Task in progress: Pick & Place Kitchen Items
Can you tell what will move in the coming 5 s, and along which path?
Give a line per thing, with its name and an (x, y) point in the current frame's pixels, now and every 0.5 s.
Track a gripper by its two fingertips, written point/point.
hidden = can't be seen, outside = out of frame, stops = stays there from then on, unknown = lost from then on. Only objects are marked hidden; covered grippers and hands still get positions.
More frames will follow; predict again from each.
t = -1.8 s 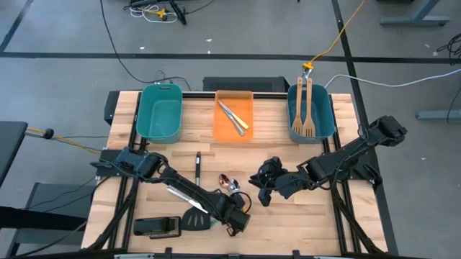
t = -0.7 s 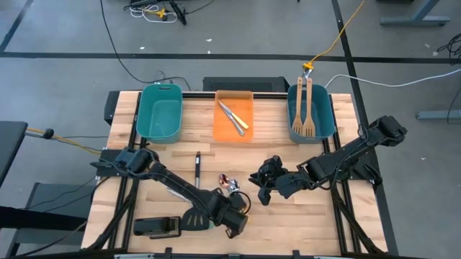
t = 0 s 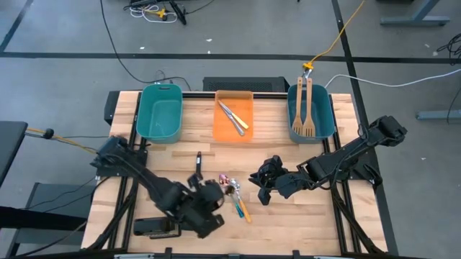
gold spoon with green handle: (215, 199) (189, 173) (184, 159) (178, 144) (168, 129) (156, 113) (157, 107) (163, 104) (162, 108) (160, 115) (160, 120)
robot's left gripper: (220, 197)/(220, 197) (195, 168)/(195, 168) (189, 150)/(189, 150) (186, 135)/(186, 135) (170, 126)/(170, 126) (161, 110)/(161, 110) (160, 102)/(161, 102) (167, 101)/(167, 101) (163, 102)/(163, 102) (161, 107)/(162, 107) (161, 109)/(163, 109)

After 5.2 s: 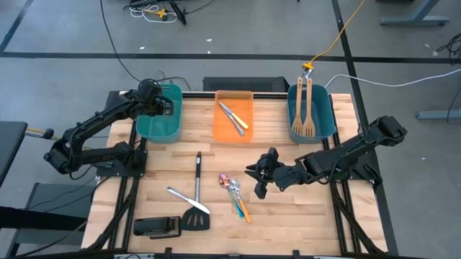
robot's left gripper: (161, 109)/(163, 109) (170, 102)/(172, 102) (176, 111)/(178, 112) (177, 124)/(178, 125) (181, 128)/(182, 130) (181, 126)/(182, 128) stops
robot's right gripper: (245, 172)/(247, 168) (245, 174)/(247, 170) (233, 188)/(233, 185) (234, 209)/(235, 208) (244, 197)/(245, 196) (243, 197)/(244, 196) (238, 203)/(238, 203) (233, 211)/(233, 211) (238, 208)/(238, 207) (240, 201)/(243, 198) (237, 200)/(242, 195)

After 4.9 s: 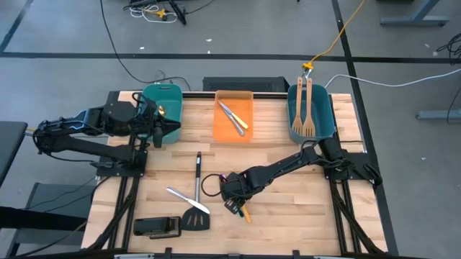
silver spoon with wooden handle: (241, 201) (241, 201) (241, 202) (241, 206) (242, 205) (243, 204) (244, 202) (243, 197) (242, 191) (252, 183) (253, 182)
robot's right gripper: (238, 200)/(242, 195) (238, 198)/(243, 193) (239, 199)/(243, 195) (240, 202)/(244, 199) (241, 200)/(245, 196) (241, 201)/(245, 198) (244, 205)/(248, 203) (248, 203)/(250, 202) (248, 191)/(249, 190) (241, 178)/(241, 178) (245, 187)/(247, 185)

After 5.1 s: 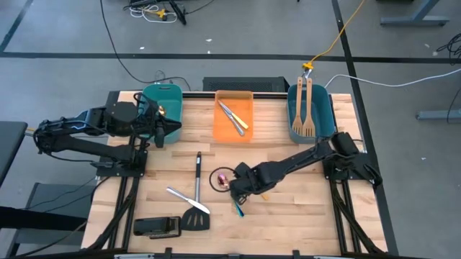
silver spoon with wooden handle: (253, 183) (253, 182) (253, 181) (255, 180) (253, 179) (241, 174) (228, 169) (222, 175) (221, 178) stops
robot's left gripper: (181, 124)/(182, 126) (182, 124)/(183, 126) (182, 124)/(183, 126) (182, 124)/(183, 126) (182, 124)/(183, 126) (182, 124)/(183, 126) (194, 137)/(194, 139) (212, 156)/(211, 159) (212, 169)/(211, 173) (218, 172)/(217, 175) (219, 170)/(215, 179)
robot's right gripper: (245, 186)/(247, 184) (248, 181)/(253, 176) (247, 179)/(253, 175) (250, 178)/(254, 175) (250, 177)/(251, 176) (240, 170)/(241, 169) (224, 167)/(224, 166) (218, 173)/(218, 172) (219, 177)/(219, 175) stops

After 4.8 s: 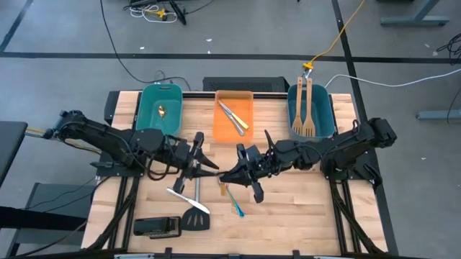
silver spoon with wooden handle: (223, 183) (223, 176) (223, 170) (223, 167) (221, 162) (212, 149) (202, 135) (183, 115) (159, 94) (154, 89) (157, 100)
robot's left gripper: (219, 169)/(217, 175) (221, 170)/(216, 184) (234, 170)/(231, 183) (233, 175)/(232, 177) (229, 171)/(229, 172) (220, 161)/(220, 162) (205, 144)/(205, 145) (192, 127)/(192, 128) (164, 107)/(166, 107) (153, 103)/(154, 103) (157, 107)/(158, 107)
robot's right gripper: (220, 180)/(220, 180) (223, 171)/(223, 170) (222, 165)/(222, 165) (222, 166)/(222, 165) (222, 166)/(221, 165) (226, 164)/(225, 162) (227, 167)/(227, 166) (231, 185)/(231, 184) (227, 202)/(227, 201) (223, 197)/(223, 196) (224, 196)/(224, 195)

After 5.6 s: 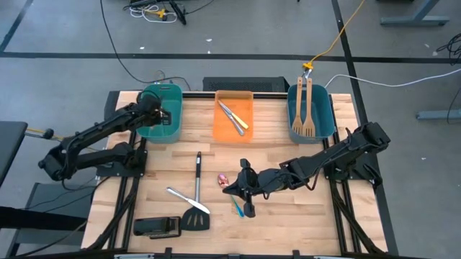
silver spoon with wooden handle: (163, 117) (164, 118) (165, 122) (169, 124) stops
robot's left gripper: (158, 117)/(159, 117) (158, 117)/(160, 117) (156, 116)/(161, 117) (161, 108)/(166, 110) (178, 124)/(180, 128) (181, 152)/(180, 158) (181, 173)/(179, 179) (180, 184)/(178, 190) (181, 190)/(179, 197) (185, 195)/(183, 201) (187, 197)/(184, 203)

